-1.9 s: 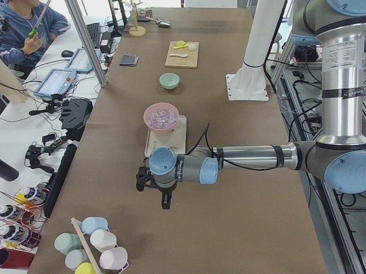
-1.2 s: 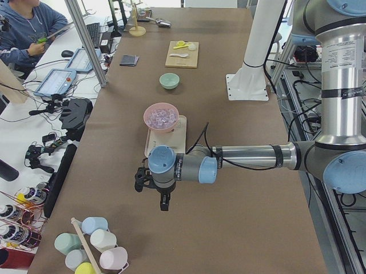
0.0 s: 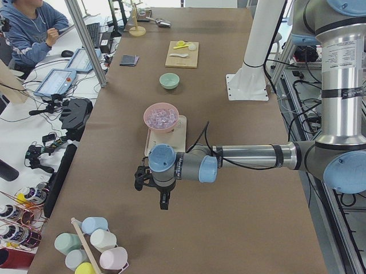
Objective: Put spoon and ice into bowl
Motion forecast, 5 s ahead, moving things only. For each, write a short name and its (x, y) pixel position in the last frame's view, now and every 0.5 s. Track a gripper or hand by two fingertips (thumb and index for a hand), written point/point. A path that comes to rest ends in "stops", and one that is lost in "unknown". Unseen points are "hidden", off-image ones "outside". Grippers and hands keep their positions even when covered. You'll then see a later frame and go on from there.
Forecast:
hand on the left: (54, 29)/(58, 33) (58, 33)/(62, 37) (62, 37)/(66, 41) (64, 38)/(68, 43) stops
robot's left gripper: (166, 204)/(168, 184) (166, 204)/(169, 184) (163, 199)/(166, 179) (153, 172)/(157, 153) (147, 141)/(150, 123) (148, 120)/(149, 105) (150, 112)/(152, 99) (151, 112)/(153, 99) stops
robot's right gripper: (183, 4)/(184, 0) (183, 4)/(184, 0) (183, 4)/(184, 0) (180, 3)/outside (178, 6)/(178, 3) (176, 17)/(177, 14) (175, 33)/(176, 29) (176, 45)/(177, 40) (176, 53)/(177, 48) (176, 55)/(176, 51) (176, 54)/(176, 53)

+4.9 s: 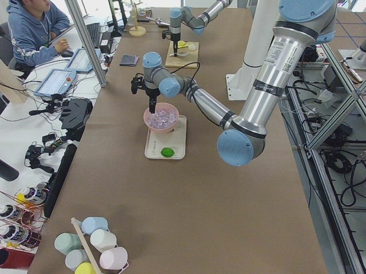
white spoon: (179, 55) (176, 57) (172, 59) (168, 68) hidden hidden hidden hidden hidden hidden hidden
clear ice cube: (163, 120) (163, 120) (163, 120) (163, 120) (163, 120) (163, 120) (163, 120) (163, 120) (163, 120) (162, 119) (162, 111)
robot's left gripper: (153, 113)/(154, 100) (152, 114)/(154, 102) (153, 117)/(155, 106) (156, 118)/(159, 107) (159, 119)/(162, 108) (162, 120)/(165, 110) (163, 121)/(166, 112) (164, 121)/(165, 115) (164, 121)/(165, 116) (164, 120)/(165, 117) (162, 115)/(163, 112)
robot's right gripper: (176, 54)/(176, 53) (174, 55)/(174, 54) (167, 58)/(168, 57) (162, 67)/(163, 66) (160, 69)/(162, 68) (160, 70)/(162, 68) (158, 62)/(165, 58) (161, 43)/(166, 39) (162, 27)/(166, 24) (165, 16)/(168, 13) (170, 6)/(171, 3)

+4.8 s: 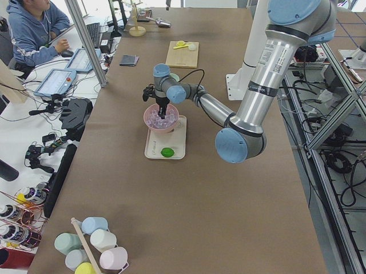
clear ice cube: (162, 118) (162, 101) (162, 85) (165, 82) (168, 79) (168, 81) (168, 83) stops
hand on the left: (65, 39)/(69, 44) (65, 39)/(69, 44) (65, 39)/(69, 44) (65, 39)/(69, 44) (62, 38)/(67, 42) (49, 26)/(54, 28) (36, 15)/(41, 14) (25, 8)/(31, 5) (32, 27)/(37, 26) (39, 45)/(43, 47) (42, 51)/(45, 54)
robot's left gripper: (163, 119)/(164, 116) (160, 105)/(162, 102) (162, 86)/(163, 83) (167, 77)/(168, 74) (168, 80)/(169, 72) (150, 92)/(155, 82) (138, 133)/(148, 120) (153, 173)/(161, 156) (153, 184)/(160, 166) (154, 195)/(162, 177) (156, 195)/(164, 176)
robot's right gripper: (168, 9)/(170, 6) (173, 5)/(174, 1) (175, 5)/(175, 1) (175, 5)/(175, 1) (175, 5)/(175, 1) (174, 5)/(175, 1) (173, 5)/(173, 1) (172, 4)/outside stops

